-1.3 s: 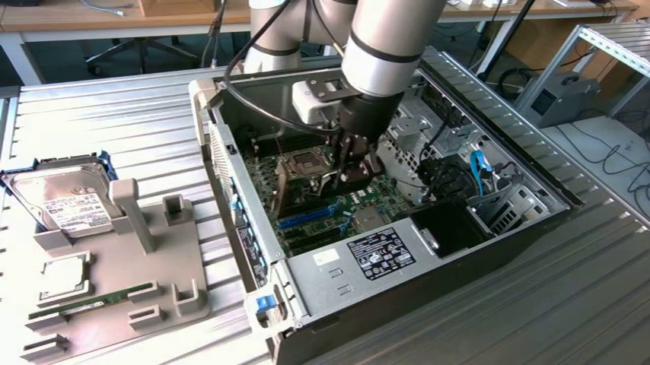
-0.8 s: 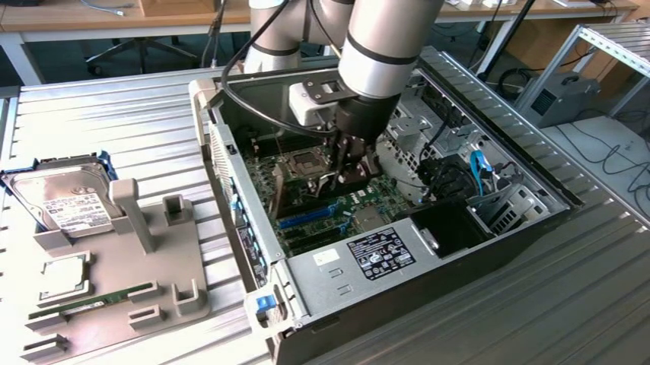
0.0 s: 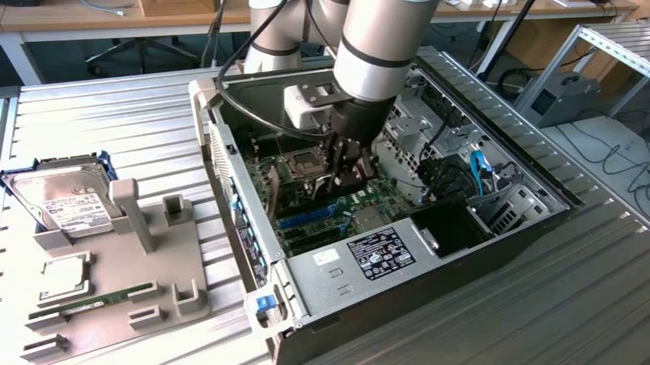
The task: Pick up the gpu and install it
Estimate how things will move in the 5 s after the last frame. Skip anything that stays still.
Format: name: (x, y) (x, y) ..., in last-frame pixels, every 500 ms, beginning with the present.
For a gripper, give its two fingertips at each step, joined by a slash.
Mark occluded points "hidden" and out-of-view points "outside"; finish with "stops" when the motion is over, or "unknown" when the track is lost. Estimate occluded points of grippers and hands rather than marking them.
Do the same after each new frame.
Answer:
graphics card: (315, 189) (312, 190) (310, 191) (308, 193) (307, 194) (305, 196) (304, 198) stops
gripper: (330, 178)/(335, 187) (327, 180)/(332, 188) (325, 182)/(330, 190) (323, 183)/(327, 192) (319, 185)/(324, 194) (318, 187)/(322, 195) (316, 189)/(321, 197) stops

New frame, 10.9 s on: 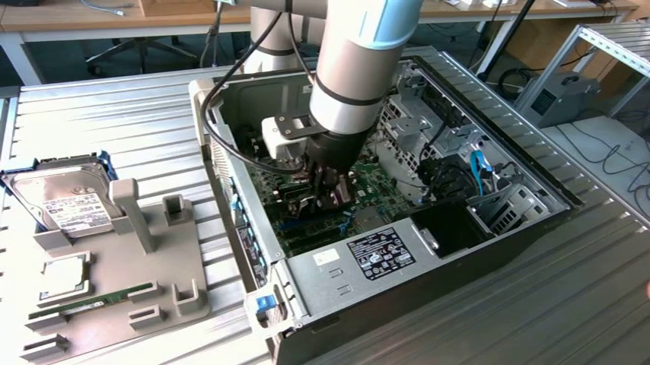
gripper: (314, 199)/(318, 208) (314, 200)/(318, 208) (314, 200)/(318, 209) (313, 198)/(319, 210) (313, 196)/(319, 209) (314, 190)/(320, 202) (315, 185)/(321, 198) (318, 189)/(320, 192) (323, 189)/(323, 189) stops

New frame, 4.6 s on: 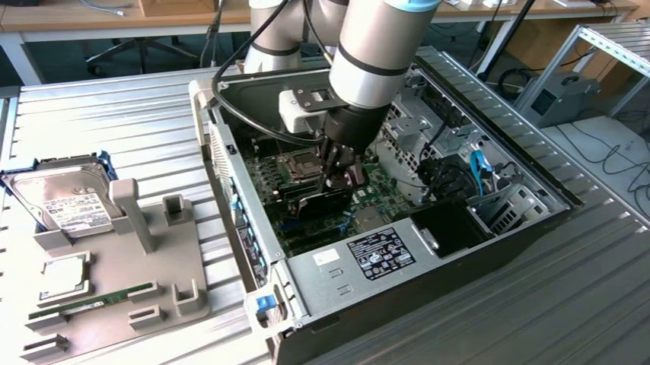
gripper: (326, 188)/(326, 188) (326, 188)/(326, 188) (321, 190)/(321, 190) (312, 194)/(312, 194) (305, 196)/(305, 197) (300, 198)/(300, 198) stops

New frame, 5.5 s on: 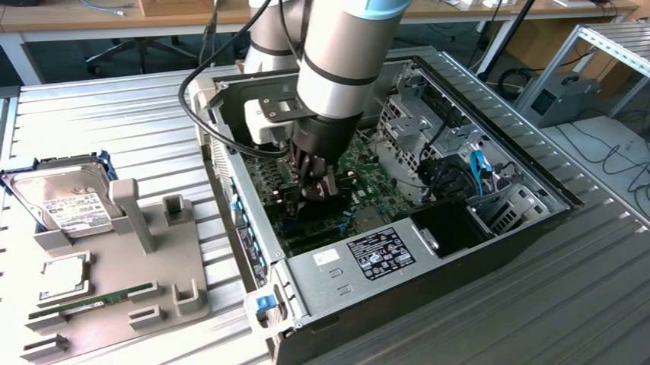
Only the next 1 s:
gripper: (303, 198)/(303, 198) (312, 195)/(312, 195) (324, 191)/(324, 192)

